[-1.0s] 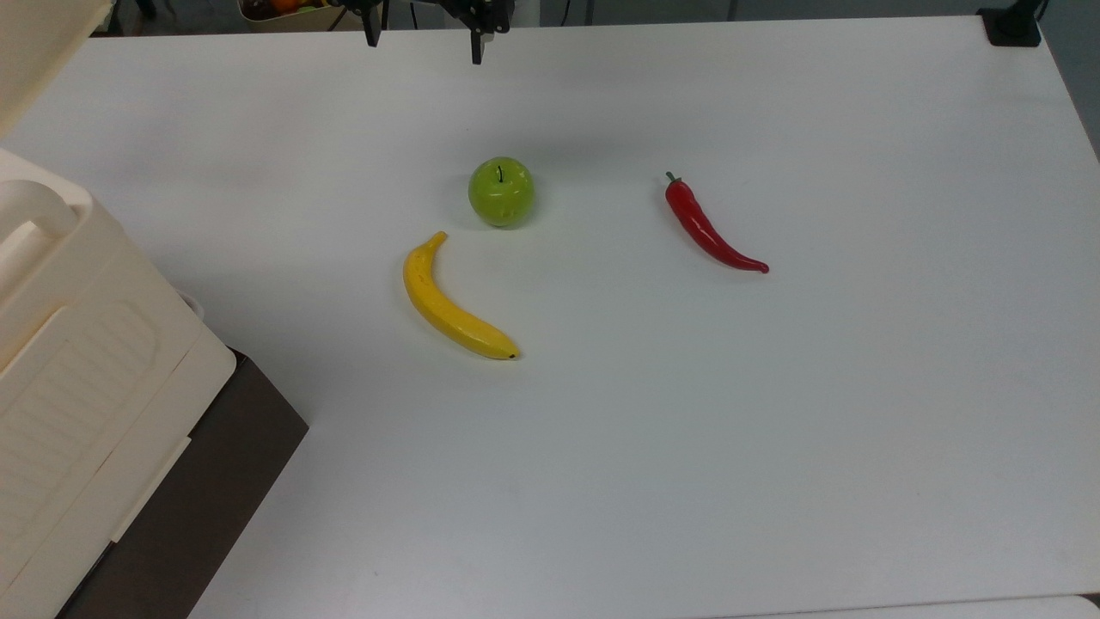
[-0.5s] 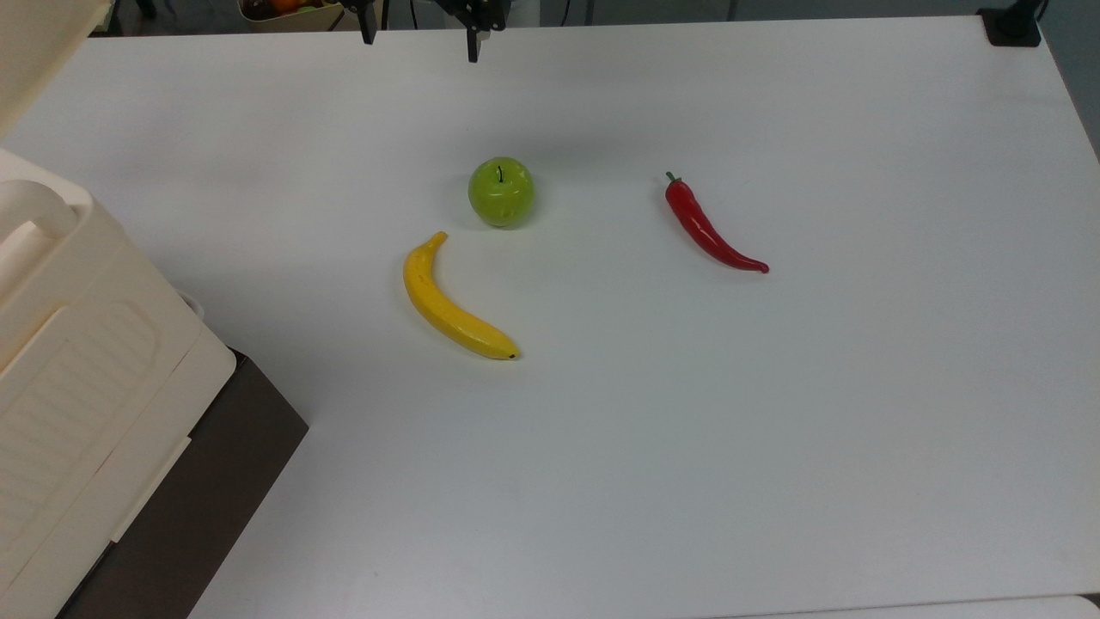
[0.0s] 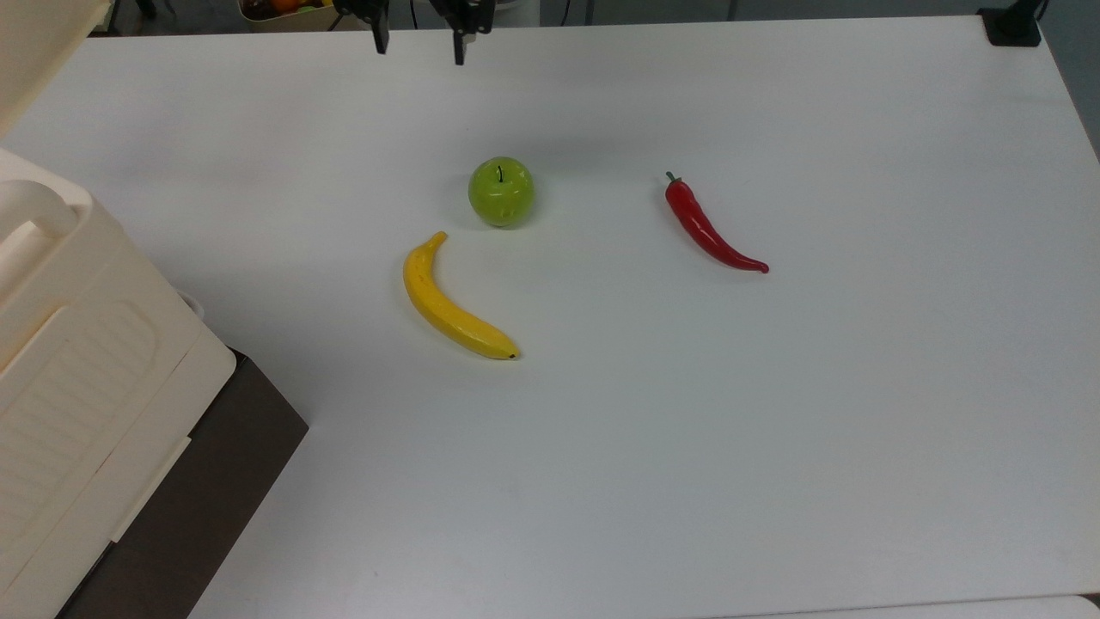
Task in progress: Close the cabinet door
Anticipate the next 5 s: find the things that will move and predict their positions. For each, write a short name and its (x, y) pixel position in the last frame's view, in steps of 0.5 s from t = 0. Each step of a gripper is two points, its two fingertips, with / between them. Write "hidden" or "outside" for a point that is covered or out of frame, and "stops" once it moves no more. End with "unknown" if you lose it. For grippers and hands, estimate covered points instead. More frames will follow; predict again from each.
cream cabinet door: (31, 48) (31, 48) (31, 48) (31, 48) (31, 48) (36, 49) (65, 56) (96, 135) hidden hidden hidden
gripper: (388, 54)/(459, 62) (421, 61)/(422, 61) (309, 20)/(310, 20) outside outside outside outside (40, 33)/(40, 33) (48, 111)/(48, 112) (25, 168)/(26, 168) (208, 191)/(209, 191)

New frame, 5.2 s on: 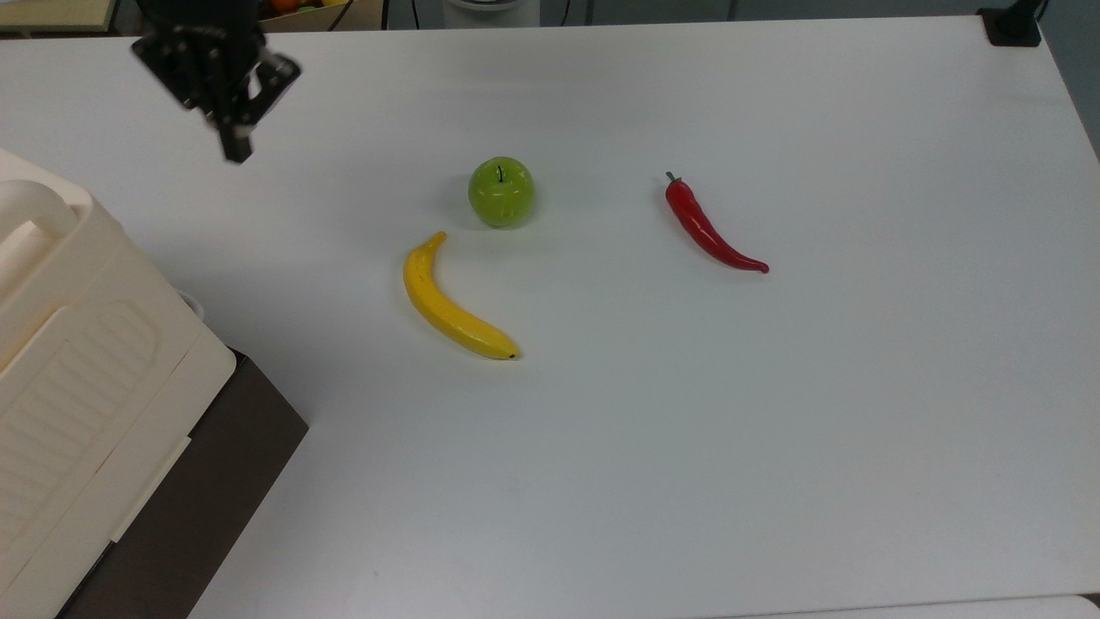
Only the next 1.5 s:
gripper: (238, 162)/(240, 163) (374, 80)/(376, 80) (434, 53)/(439, 53) (365, 49)/(443, 58)

